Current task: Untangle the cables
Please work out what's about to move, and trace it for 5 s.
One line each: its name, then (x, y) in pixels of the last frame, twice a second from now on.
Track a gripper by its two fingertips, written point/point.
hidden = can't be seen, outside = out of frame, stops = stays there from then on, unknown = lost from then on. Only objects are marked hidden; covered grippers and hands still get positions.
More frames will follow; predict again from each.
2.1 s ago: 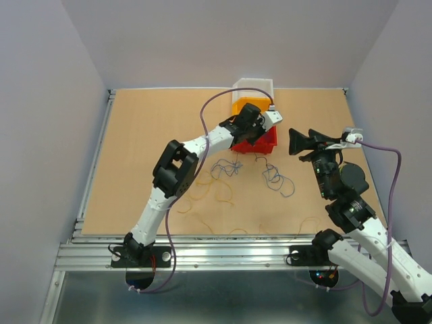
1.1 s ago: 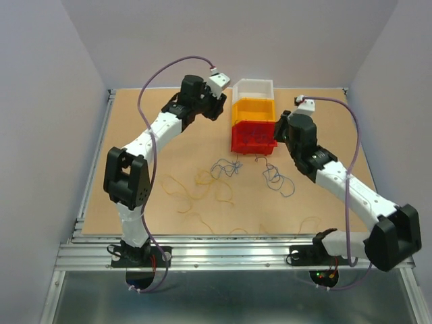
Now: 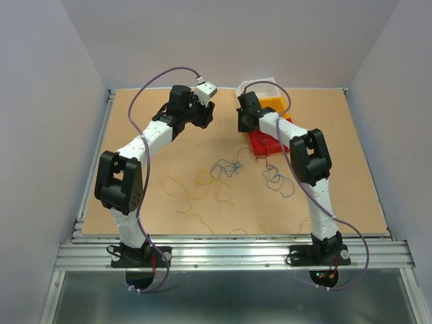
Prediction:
dark purple cable: (255, 161) (255, 161) (255, 161) (255, 161) (255, 161) (255, 161) (244, 148) (238, 122) (237, 124) (237, 126) (236, 129)
robot's left gripper: (205, 113)/(213, 119) (204, 114)/(213, 121) (209, 119)/(218, 129) (233, 145)/(238, 157) (238, 142)/(243, 153) (244, 153)/(244, 153) (238, 133)/(238, 133) (239, 105)/(239, 105) (239, 107)/(239, 107) stops
robot's right gripper: (242, 130)/(242, 130) (244, 119)/(244, 119) (263, 131)/(263, 131) (264, 138)/(264, 138) (271, 125)/(271, 125) (275, 128)/(276, 128) (261, 129)/(269, 128) (237, 140)/(247, 127) (231, 138)/(242, 122) (223, 136)/(236, 123) (231, 128)/(231, 128)

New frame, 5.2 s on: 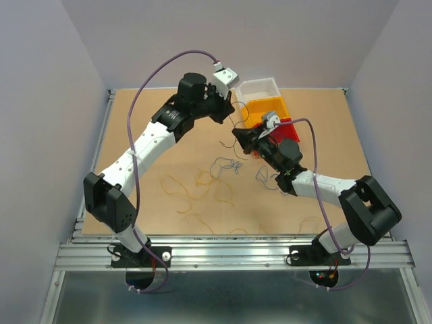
dark purple cable: (236, 131) (237, 135) (239, 136) (247, 124) (259, 114) (272, 109) (273, 113) (273, 113) (273, 116) (270, 124) (263, 136)
robot's left gripper: (233, 108)/(233, 108) (219, 113)/(223, 115) (217, 113)/(223, 117) (216, 106)/(222, 111) (216, 106)/(222, 111) (228, 118)/(234, 123) (248, 141)/(254, 147) (250, 133)/(255, 138) (257, 135)/(257, 135) (257, 135)/(257, 135) (256, 130)/(256, 130)
robot's right gripper: (233, 129)/(233, 129) (236, 124)/(236, 124) (243, 120)/(243, 120) (254, 104)/(254, 104) (267, 95)/(267, 95) (285, 91)/(285, 91) (282, 100)/(282, 100) (282, 100)/(282, 100) (281, 103)/(281, 103) (287, 111)/(287, 111) (274, 130)/(274, 130)

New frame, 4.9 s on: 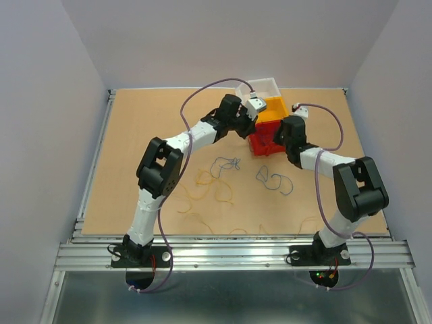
dark purple cable: (263, 136) (261, 138) (253, 145) (251, 146) (251, 147) (251, 148) (252, 147) (256, 144) (260, 139) stops
robot's left gripper: (256, 131)/(256, 131) (260, 126)/(260, 126) (271, 126)/(271, 126) (242, 120)/(242, 120) (208, 88)/(211, 89) (206, 92)/(211, 93) (206, 92)/(211, 93) (206, 92)/(211, 93) (206, 92)/(211, 93) (203, 92)/(210, 95) (214, 104)/(229, 117)
robot's right gripper: (276, 132)/(276, 132) (271, 132)/(271, 132) (275, 128)/(278, 129) (270, 129)/(280, 131) (242, 139)/(259, 137) (235, 144)/(249, 143) (246, 145)/(246, 145) (261, 135)/(261, 135) (265, 138)/(265, 138) (266, 134)/(271, 135) (263, 128)/(282, 132)

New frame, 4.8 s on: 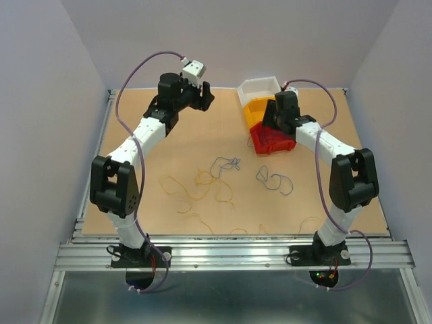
blue cable: (273, 181) (273, 181) (273, 181) (273, 181) (269, 180) (267, 150) (255, 105) (263, 112) stops
robot's left gripper: (202, 91)/(215, 97) (218, 133)/(231, 150) (224, 145)/(236, 162) (209, 134)/(223, 148) (210, 134)/(225, 148) (200, 119)/(217, 132) (199, 115)/(216, 128) (198, 115)/(215, 128) (201, 116)/(217, 129) (196, 119)/(213, 131) (193, 117)/(210, 128)
robot's right gripper: (265, 121)/(278, 124) (268, 136)/(288, 139) (266, 164)/(288, 165) (258, 181)/(279, 179) (263, 179)/(263, 179) (258, 143)/(258, 143) (248, 91)/(248, 91) (258, 99)/(262, 100) (259, 100)/(273, 104) (233, 149)/(250, 143) (229, 163)/(246, 157)

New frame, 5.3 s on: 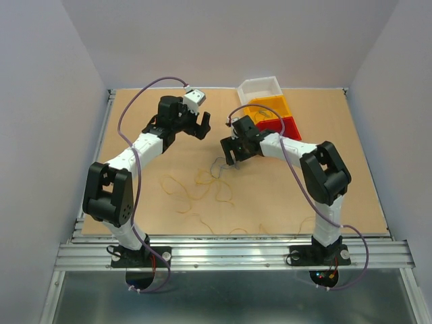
blue cable: (225, 165) (229, 151) (237, 126) (254, 105) (265, 110) stops
looped yellow cable: (198, 189) (198, 189) (198, 189) (198, 189) (198, 189) (198, 189) (198, 189) (198, 189) (201, 184) (208, 181) (210, 188)
robot's left gripper: (193, 117)/(210, 128) (194, 116)/(210, 127) (194, 115)/(210, 126) (193, 113)/(210, 124) (193, 113)/(210, 124) (187, 127)/(203, 142) (155, 121)/(175, 131) (154, 119)/(174, 129) (161, 120)/(179, 132) (196, 137)/(207, 156) (193, 140)/(205, 157)
robot's right gripper: (227, 163)/(242, 157) (236, 161)/(236, 161) (239, 115)/(239, 115) (265, 99)/(265, 99) (269, 100)/(279, 102) (257, 122)/(276, 121) (219, 180)/(232, 165) (212, 186)/(224, 172) (220, 172)/(220, 172) (229, 161)/(229, 161) (220, 192)/(230, 178)

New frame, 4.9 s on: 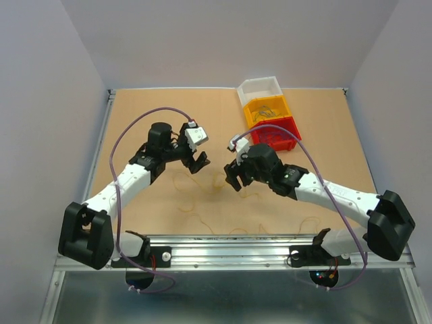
wavy yellow cable: (255, 227) (255, 227) (255, 227) (255, 227) (255, 227) (254, 227) (224, 178) (210, 132) (205, 122) stops
robot's left gripper: (199, 142)/(209, 161) (165, 130)/(182, 140) (165, 130)/(182, 140) (165, 129)/(181, 139) (165, 129)/(182, 139) (166, 129)/(182, 140) (162, 127)/(179, 137) (173, 125)/(185, 140) (191, 127)/(200, 145) (203, 130)/(207, 138) (198, 123)/(198, 123)
robot's right gripper: (224, 181)/(235, 169) (211, 234)/(216, 214) (217, 232)/(223, 218) (218, 229)/(218, 228) (217, 235)/(223, 222) (220, 219)/(220, 219) (203, 145)/(203, 145) (203, 106)/(203, 106) (190, 100)/(190, 100) (188, 97)/(188, 97) (230, 120)/(230, 120)

